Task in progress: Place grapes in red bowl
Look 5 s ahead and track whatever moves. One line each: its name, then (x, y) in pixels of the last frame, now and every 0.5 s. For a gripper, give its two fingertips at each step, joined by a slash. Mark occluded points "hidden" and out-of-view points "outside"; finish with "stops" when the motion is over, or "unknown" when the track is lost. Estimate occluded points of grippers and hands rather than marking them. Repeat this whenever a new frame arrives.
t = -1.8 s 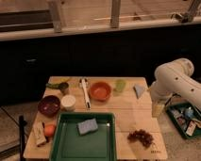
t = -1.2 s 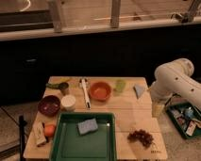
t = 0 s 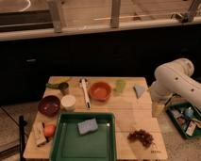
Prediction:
robot's right gripper: (155, 116)/(149, 93) (155, 116)/(149, 93) (155, 116)/(149, 93) (155, 116)/(149, 93) (155, 116)/(149, 93) (155, 116)/(149, 93) (155, 116)/(149, 93) (154, 125)/(146, 102) (152, 130)/(143, 107) (150, 135)/(140, 112) (148, 138)/(138, 116)

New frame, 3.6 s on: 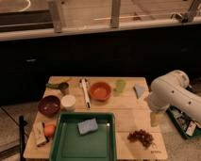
robot's right gripper: (154, 125)/(146, 102) (151, 132)/(142, 109) (149, 136)/(140, 113) (148, 139)/(138, 116) (146, 140)/(136, 118) (146, 141)/(135, 120) (146, 142)/(135, 121) (146, 143)/(135, 122) (146, 143)/(135, 123) (145, 143)/(135, 125) (142, 138)/(138, 130)

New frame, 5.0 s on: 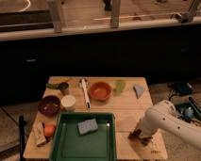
bunch of purple grapes: (140, 137) (137, 135) (133, 132) (129, 129) (126, 126) (122, 124) (118, 121) (115, 118) (113, 115) (115, 109) (121, 102)
robot's right gripper: (142, 138)/(138, 130) (141, 131)/(140, 130) (142, 127)/(140, 124) (141, 130)/(136, 121) (138, 121)/(137, 119) (131, 118)/(130, 117) (125, 114)/(124, 113) (116, 112)/(115, 111) (111, 111)/(110, 110) (117, 104)/(116, 103) (118, 97)/(117, 96)

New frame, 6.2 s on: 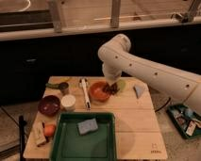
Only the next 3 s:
bunch of purple grapes: (111, 89) (108, 88) (105, 88) (102, 87) (99, 87) (96, 86) (94, 86)
robot's right gripper: (110, 84)/(109, 83) (107, 79)/(106, 78) (106, 79)/(105, 78) (104, 81)/(103, 80) (100, 82)/(99, 81) (95, 83)/(94, 82) (96, 83)/(95, 82)

